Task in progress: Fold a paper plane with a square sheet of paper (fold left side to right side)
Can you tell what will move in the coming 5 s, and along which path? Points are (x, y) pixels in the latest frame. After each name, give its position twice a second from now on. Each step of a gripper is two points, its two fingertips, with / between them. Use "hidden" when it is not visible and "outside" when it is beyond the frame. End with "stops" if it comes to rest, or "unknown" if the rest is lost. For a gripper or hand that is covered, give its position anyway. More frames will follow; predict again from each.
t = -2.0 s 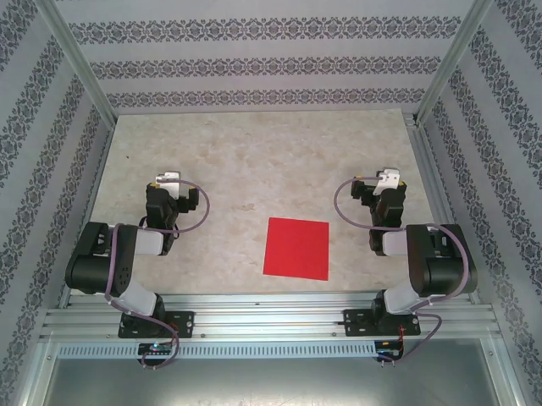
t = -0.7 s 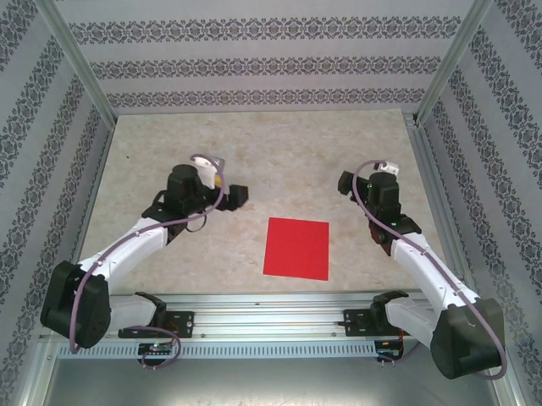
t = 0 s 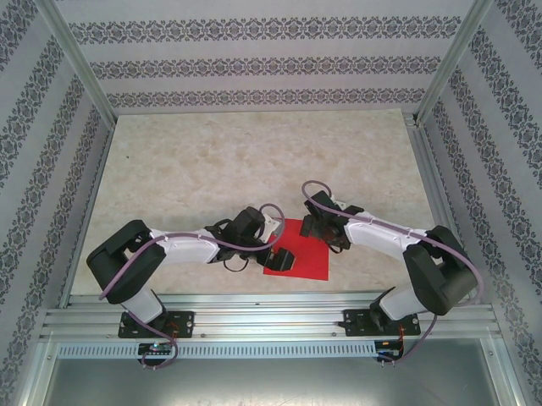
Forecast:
red square paper sheet: (296, 248) (296, 248) (292, 247) (291, 248) (294, 246) (295, 247) (290, 247) (286, 248) stops
robot's left gripper: (273, 254)/(293, 263) (276, 253)/(296, 261) (276, 253)/(296, 261) (274, 253)/(290, 259) (272, 252)/(287, 257) (266, 236)/(284, 241) (242, 229)/(263, 232) (236, 228)/(257, 231) (238, 230)/(257, 233) (262, 251)/(277, 253) (262, 258)/(278, 259)
robot's right gripper: (309, 230)/(337, 239) (303, 235)/(330, 244) (286, 238)/(309, 245) (289, 237)/(309, 245) (288, 238)/(309, 246) (295, 237)/(323, 242) (289, 246)/(317, 247) (291, 248)/(312, 248) (287, 241)/(313, 242) (289, 231)/(316, 233) (282, 234)/(309, 234)

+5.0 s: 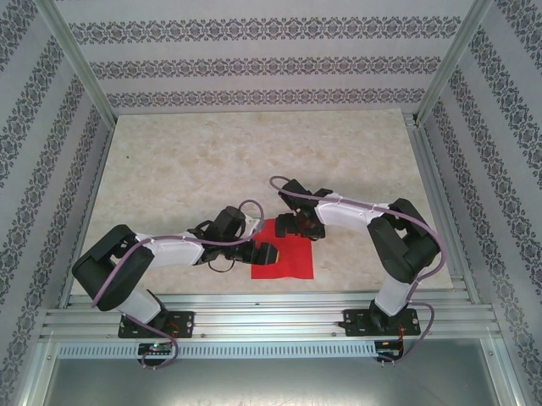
red square paper sheet: (282, 249) (279, 249) (279, 247) (279, 245) (278, 245) (278, 245) (279, 241) (281, 214) (281, 203) (279, 203) (277, 200)
robot's left gripper: (262, 258)/(278, 259) (262, 257)/(278, 258) (263, 256)/(281, 254) (264, 255)/(281, 250) (269, 247)/(285, 243) (272, 246)/(281, 244) (272, 243)/(279, 242) (270, 213)/(276, 212) (274, 200)/(279, 199) (274, 200)/(279, 199) (249, 192)/(262, 187)
robot's right gripper: (282, 234)/(309, 235) (277, 236)/(303, 238) (282, 234)/(301, 239) (284, 235)/(300, 239) (286, 236)/(299, 240) (285, 238)/(298, 242) (298, 226)/(314, 232) (300, 212)/(311, 220) (295, 202)/(301, 211) (294, 205)/(296, 207) (303, 201)/(303, 201)

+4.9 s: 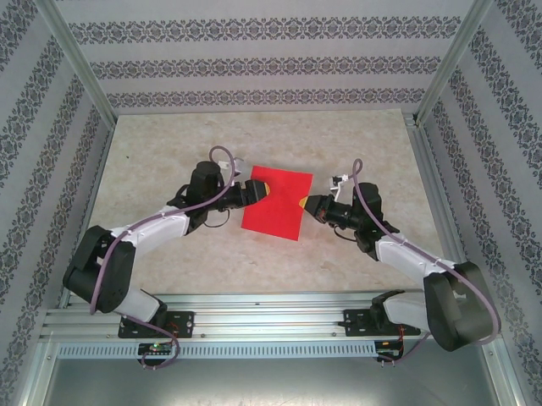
red square paper sheet: (277, 202) (279, 190) (281, 179) (280, 172) (281, 176) (275, 208) (274, 229) (278, 233) (280, 232) stops
robot's left gripper: (258, 194)/(269, 190) (227, 183)/(245, 178) (235, 162)/(245, 175) (249, 158)/(254, 179) (256, 171)/(256, 171) (253, 202)/(253, 202) (252, 222)/(254, 221) (258, 222)/(266, 218) (267, 222)/(275, 218) stops
robot's right gripper: (299, 204)/(300, 204) (310, 191)/(310, 191) (310, 183)/(310, 183) (314, 180)/(314, 180) (316, 174)/(316, 174) (301, 206)/(301, 206) (295, 227)/(295, 227) (291, 224)/(301, 227) (295, 208)/(307, 213) (280, 211)/(288, 216) (279, 216)/(279, 216)

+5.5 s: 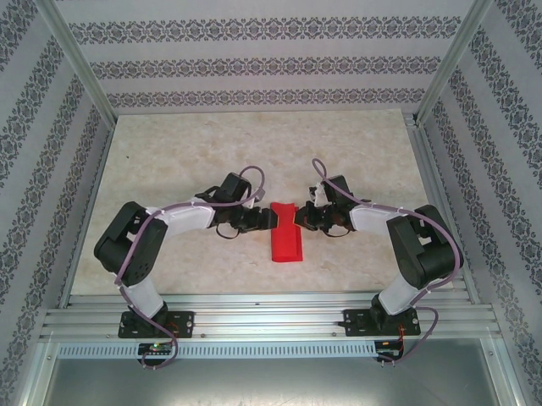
robot's left gripper: (262, 229)/(277, 226) (268, 234)/(283, 233) stops
robot's right gripper: (293, 222)/(293, 222) (297, 224)/(298, 224) (308, 214)/(314, 217) (310, 219)/(315, 222) (310, 219)/(315, 222) (310, 220)/(315, 223) (308, 225)/(312, 227) (297, 233)/(299, 234) (295, 239)/(297, 239) stops

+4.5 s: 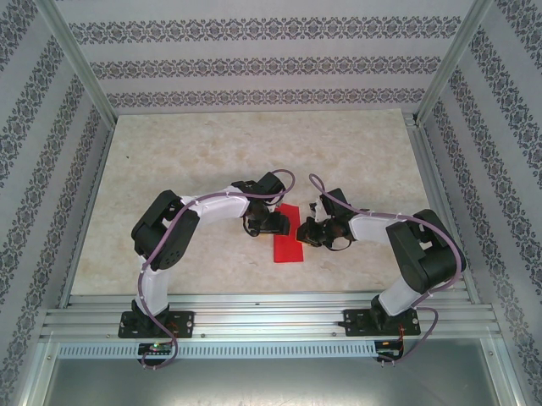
robot's left gripper: (268, 235)/(284, 235) (268, 235)/(284, 236) (268, 235)/(284, 235) (268, 235)/(284, 235) (268, 235)/(284, 235) (268, 235)/(284, 235) (280, 230)/(291, 230) (273, 230)/(286, 230) (286, 224)/(294, 224) (282, 233)/(289, 233) (279, 236)/(286, 236)

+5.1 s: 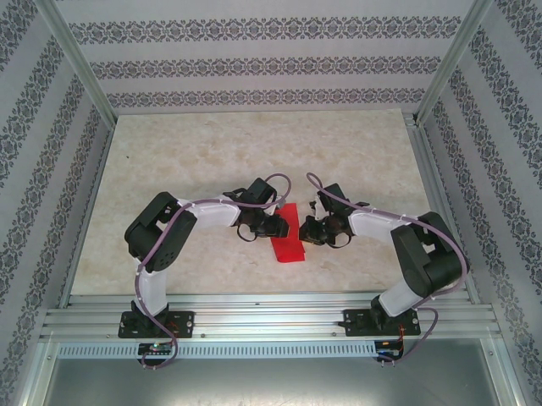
robot's left gripper: (279, 236)/(286, 236) (280, 236)/(286, 236) (280, 235)/(287, 235) (271, 222)/(281, 220) (260, 202)/(269, 200) (275, 219)/(282, 219) (275, 215)/(283, 215) (264, 195)/(272, 195) (260, 202)/(268, 201) (277, 216)/(284, 217) (276, 217)/(284, 217)
robot's right gripper: (299, 239)/(301, 240) (290, 241)/(292, 241) (295, 252)/(297, 253) (295, 252)/(297, 252) (295, 252)/(297, 252) (295, 251)/(297, 252) (295, 251)/(297, 252) (295, 251)/(297, 252) (295, 251)/(297, 252) (295, 249)/(297, 250) (285, 241)/(287, 241)

